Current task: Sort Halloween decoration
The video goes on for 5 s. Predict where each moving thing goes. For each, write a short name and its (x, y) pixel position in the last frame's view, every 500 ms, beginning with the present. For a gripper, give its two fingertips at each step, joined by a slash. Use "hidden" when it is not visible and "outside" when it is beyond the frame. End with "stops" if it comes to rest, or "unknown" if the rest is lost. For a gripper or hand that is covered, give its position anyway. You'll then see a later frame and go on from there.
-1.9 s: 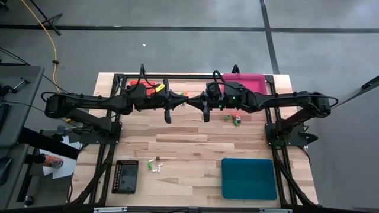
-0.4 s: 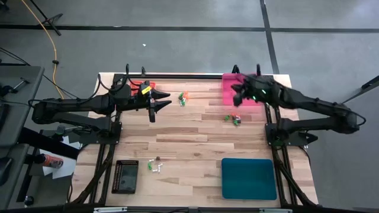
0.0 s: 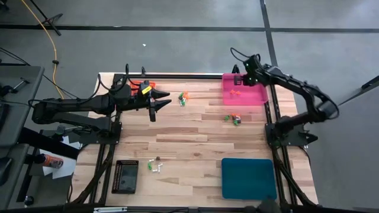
small orange ornament: (233, 115) (233, 115) (233, 115) (233, 115) (233, 115) hidden hidden hidden hidden hidden (215, 99)
robot's right gripper: (244, 83)/(244, 83) (244, 87)/(246, 87) (237, 81)/(242, 80) (218, 99)/(219, 94) (215, 99)/(216, 93) (238, 106)/(244, 103) (237, 114)/(244, 114) (235, 115)/(241, 115) (237, 115)/(238, 115) (229, 108)/(229, 108) (220, 97)/(220, 97)

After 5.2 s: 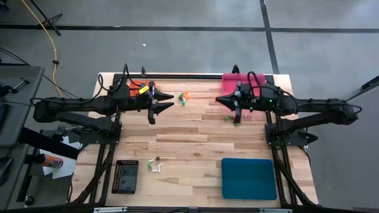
small orange ornament: (215, 99) (210, 105) hidden hidden hidden hidden hidden (252, 92) hidden hidden hidden
robot's right gripper: (216, 99)/(216, 99) (212, 105)/(212, 105) (212, 105)/(212, 105) (226, 80)/(226, 80) (243, 91)/(243, 91) (250, 91)/(250, 91) (248, 91)/(251, 91) (235, 78)/(240, 78) (224, 92)/(225, 87) (222, 95)/(222, 94) (222, 95)/(222, 95)

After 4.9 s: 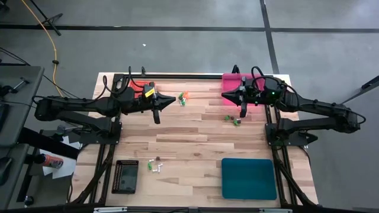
robot's left gripper: (176, 99)/(176, 99) (185, 90)/(185, 90) (189, 92)/(190, 93) (188, 96)/(191, 100) (187, 95)/(190, 99) (184, 98)/(186, 101) (186, 93)/(186, 93) (189, 92)/(189, 92) (189, 90)/(189, 90) (180, 89)/(182, 91) (180, 92)/(184, 96)
robot's right gripper: (222, 95)/(222, 95) (221, 95)/(221, 95) (216, 98)/(216, 98) stops

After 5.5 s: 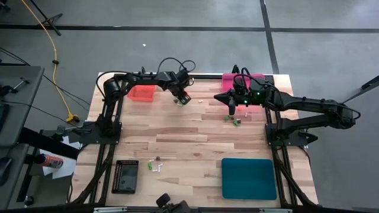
small orange ornament: (187, 93) (189, 92) hidden (194, 89) stops
robot's left gripper: (180, 96)/(183, 98) (182, 92)/(182, 92) (186, 84)/(187, 85) (186, 88)/(190, 91) (186, 94)/(187, 94) (186, 91)/(186, 91) (195, 96)/(195, 96) (188, 109)/(188, 109) (194, 114)/(194, 114) (195, 112)/(195, 112) (198, 112)/(198, 112)
robot's right gripper: (214, 97)/(214, 97) (214, 97)/(214, 97) (214, 97)/(214, 97) (214, 97)/(214, 97) (214, 96)/(214, 96) (214, 96)/(214, 96) (214, 97)/(214, 97) (207, 103)/(207, 103) (195, 110)/(195, 106) (194, 112)/(195, 107) (195, 114)/(195, 110)

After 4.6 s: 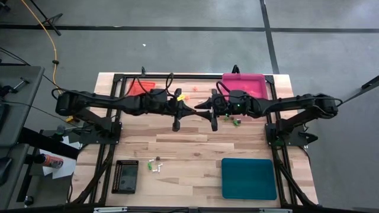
small orange ornament: (197, 112) (197, 110) (197, 107) (197, 106) hidden hidden hidden (230, 88) stops
robot's left gripper: (196, 112)/(196, 112) (198, 111)/(198, 111) (197, 110)/(197, 112) (181, 106)/(182, 113) (171, 105)/(173, 110) (170, 99)/(172, 104) (170, 99)/(172, 104) (170, 98)/(172, 103) (169, 97)/(172, 102) stops
robot's right gripper: (194, 112)/(195, 108) (195, 113)/(195, 111) (195, 112)/(195, 112) (209, 103)/(209, 103) (231, 109)/(231, 109) (241, 87)/(241, 87) (237, 83)/(237, 83) (236, 82)/(237, 82) (233, 84)/(238, 83) (238, 114)/(243, 114) (238, 110)/(244, 110)

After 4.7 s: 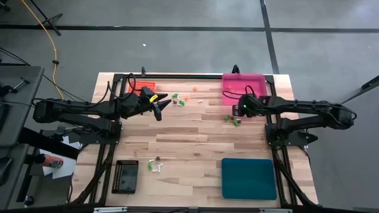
robot's right gripper: (238, 112)/(243, 112) (238, 111)/(243, 111) (236, 110)/(242, 110) (238, 112)/(239, 112) (214, 113)/(214, 113) (210, 112)/(210, 112) (233, 113)/(233, 112) (232, 112)/(239, 111) (232, 112)/(239, 112) (237, 113)/(238, 113) (219, 102)/(219, 102)

